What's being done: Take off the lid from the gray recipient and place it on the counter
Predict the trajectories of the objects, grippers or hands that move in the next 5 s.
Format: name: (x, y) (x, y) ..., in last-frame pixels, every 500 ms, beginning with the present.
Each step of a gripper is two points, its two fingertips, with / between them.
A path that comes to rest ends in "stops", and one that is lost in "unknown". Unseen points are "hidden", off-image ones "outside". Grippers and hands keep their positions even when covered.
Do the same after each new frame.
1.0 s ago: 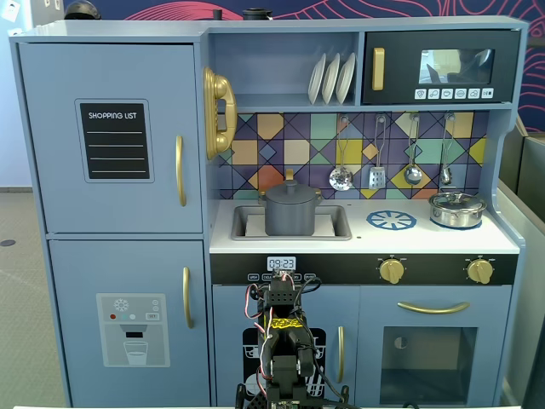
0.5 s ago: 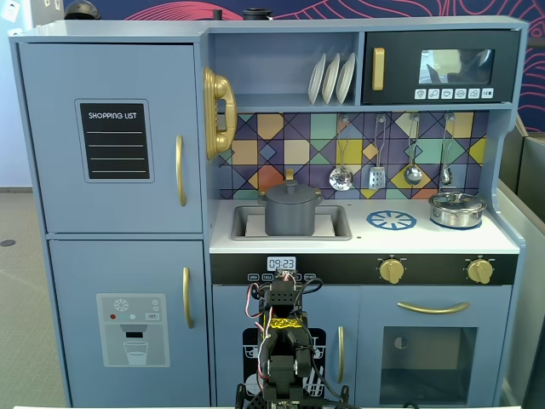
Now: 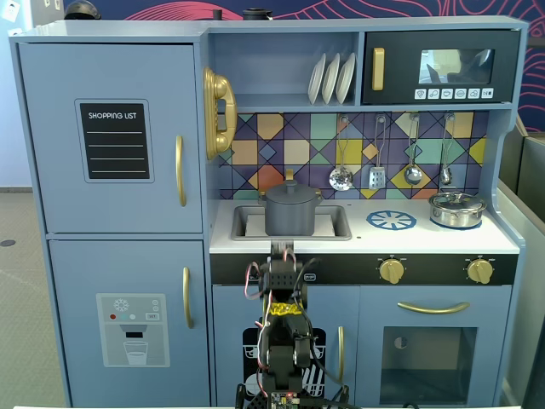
gray pot lid: (290, 193) (290, 193) (290, 193) (290, 193) (290, 193) (290, 193) (292, 190) (307, 176) (359, 202) (381, 222) (382, 231)
black robot gripper: (278, 261)/(287, 261) (276, 203)/(290, 202) (279, 195)/(298, 194) (281, 189)/(302, 189) (283, 188)/(302, 187) (284, 187)/(297, 187) (286, 185)/(296, 185) (302, 171)/(313, 171) (354, 194)/(364, 196) (376, 213)/(386, 216) (377, 222)/(388, 225)

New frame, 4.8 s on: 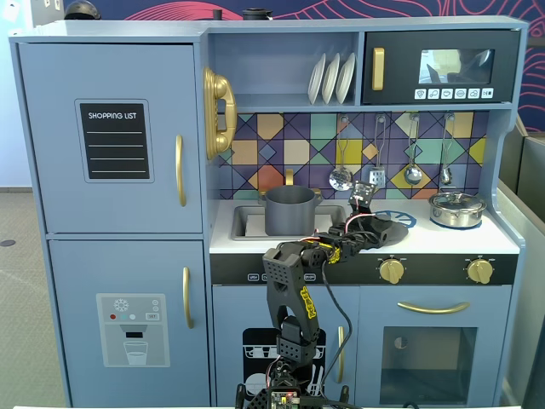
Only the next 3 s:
black robot gripper: (377, 222)/(387, 225) (377, 222)/(388, 226) (374, 223)/(392, 228) (376, 222)/(401, 227) (336, 190)/(354, 194) (306, 242)/(320, 244) (276, 294)/(285, 294)

